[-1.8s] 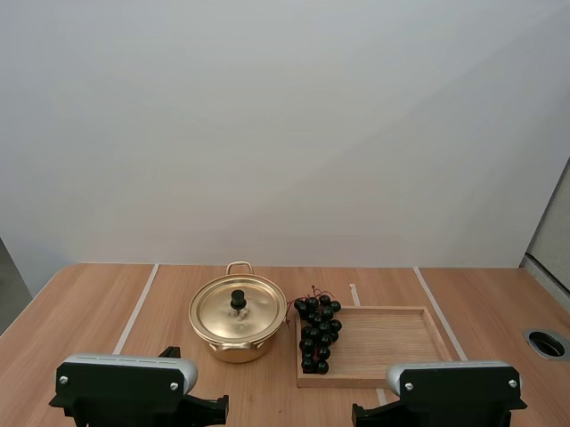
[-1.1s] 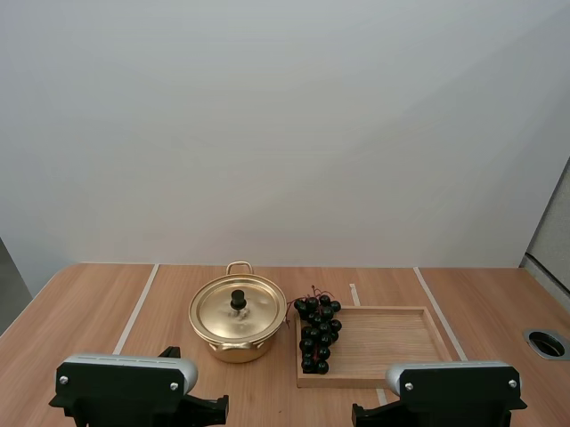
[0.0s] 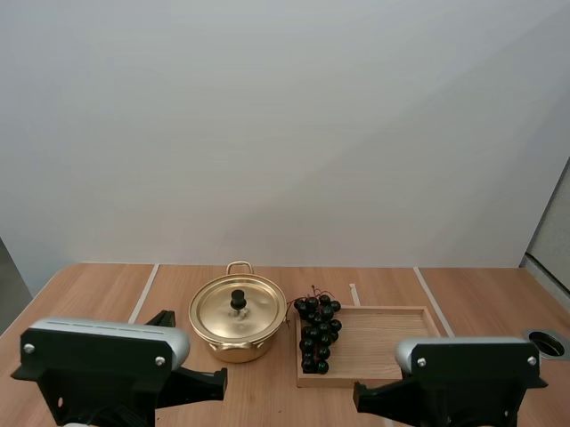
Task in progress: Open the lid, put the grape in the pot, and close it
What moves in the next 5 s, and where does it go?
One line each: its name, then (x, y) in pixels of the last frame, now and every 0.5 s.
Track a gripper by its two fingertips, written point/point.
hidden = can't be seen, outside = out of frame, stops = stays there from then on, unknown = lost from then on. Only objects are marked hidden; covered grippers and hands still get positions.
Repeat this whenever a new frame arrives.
gold pot lid with black knob: (238, 309) (238, 309) (238, 309) (238, 309) (238, 309) (238, 309) (238, 309) (236, 309) (233, 262) (215, 134) (173, 34)
robot's left gripper: (169, 323)/(169, 323) (132, 258)/(132, 258) (120, 252)/(177, 262) (143, 262)/(198, 283) (195, 262)/(232, 287) (225, 271)/(253, 294) (227, 284)/(253, 306) (235, 299)/(245, 307) (235, 272)/(246, 281) (209, 103)/(225, 116) (163, 1)/(188, 20)
robot's right gripper: (406, 351)/(406, 351) (428, 291)/(428, 291) (395, 298)/(432, 297) (384, 266)/(446, 270) (361, 310)/(420, 298) (357, 322)/(415, 307) (357, 322)/(415, 307) (357, 322)/(415, 307) (353, 320)/(411, 306) (331, 319)/(381, 311) (320, 298)/(363, 298)

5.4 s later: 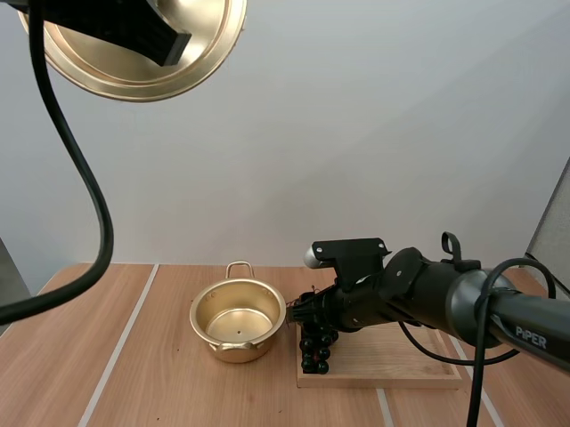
bunch of dark grapes: (317, 332) (317, 332) (317, 332) (317, 332) (319, 319) (314, 291) (263, 272) (236, 295) (237, 305) (238, 307) (240, 313)
robot's right gripper: (300, 317)/(340, 313) (306, 330)/(344, 325) (306, 331)/(343, 328) (311, 338)/(340, 334) (315, 326)/(338, 320) (316, 286)/(339, 280) (249, 260)/(272, 250) (231, 302)/(251, 291) (236, 308)/(255, 298) (232, 311)/(260, 296) (225, 279)/(260, 262)

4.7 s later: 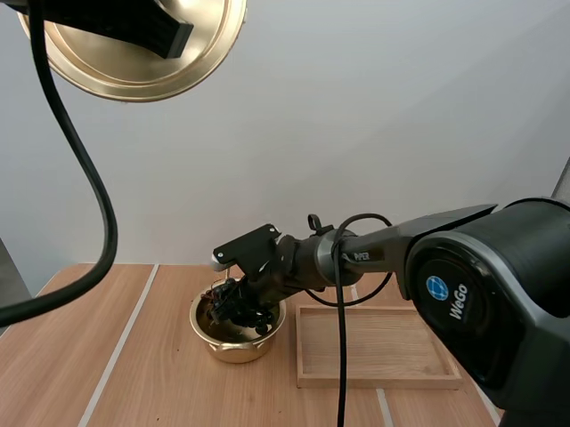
gold pot lid with black knob: (132, 3) (132, 3) (132, 3) (132, 4) (133, 6) (134, 14) (134, 15) (132, 34) (130, 58) (154, 130) (197, 235)
robot's left gripper: outside outside outside outside outside outside/(148, 6) outside/(148, 6) outside/(148, 6) outside/(140, 8) (156, 132)/(175, 150) (197, 225)/(208, 240)
robot's right gripper: (228, 310)/(261, 292) (223, 271)/(259, 253) (242, 288)/(242, 288) (254, 308)/(254, 308) (257, 320)/(257, 320) (257, 305)/(257, 305) (257, 295)/(257, 295) (259, 311)/(259, 311) (259, 270)/(259, 270) (307, 258)/(307, 258) (386, 276)/(386, 276)

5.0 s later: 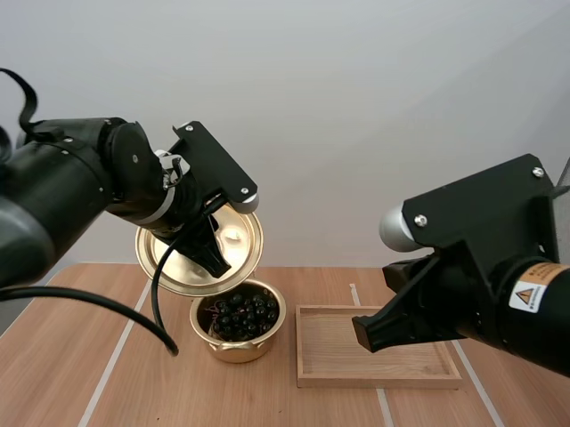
gold pot lid with black knob: (199, 242) (224, 276) (242, 297) (239, 302) (236, 305) (238, 303) (236, 308) stops
robot's left gripper: (199, 227)/(210, 241) (232, 271)/(240, 281) (242, 287)/(250, 297) (237, 289)/(244, 299) (237, 293)/(245, 303) (239, 294)/(246, 304) (237, 297)/(244, 308) (238, 297)/(245, 307) (232, 288)/(254, 314) (209, 232)/(238, 266) (168, 207)/(207, 245)
robot's right gripper: (387, 276)/(387, 276) (413, 304)/(413, 304) (419, 303)/(419, 303) (420, 302)/(420, 302) (420, 302)/(420, 302) (420, 302)/(420, 302) (420, 302)/(420, 302) (420, 302)/(420, 302) (420, 302)/(420, 302) (420, 295)/(420, 295) (420, 293)/(420, 293)

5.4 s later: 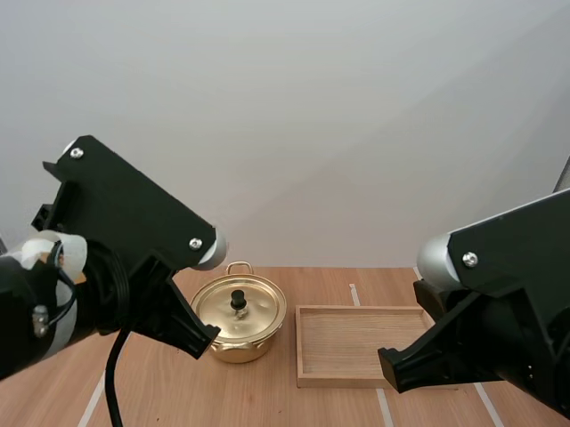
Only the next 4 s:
robot's left gripper: (177, 263)/(177, 264) (159, 269)/(159, 269) (125, 265)/(126, 265) (135, 268)/(135, 268) (168, 334)/(168, 334) (172, 358)/(172, 358) stops
robot's right gripper: (420, 293)/(420, 293) (422, 289)/(422, 289) (432, 278)/(432, 278) (419, 304)/(419, 304) (405, 350)/(405, 350) (402, 375)/(402, 375) stops

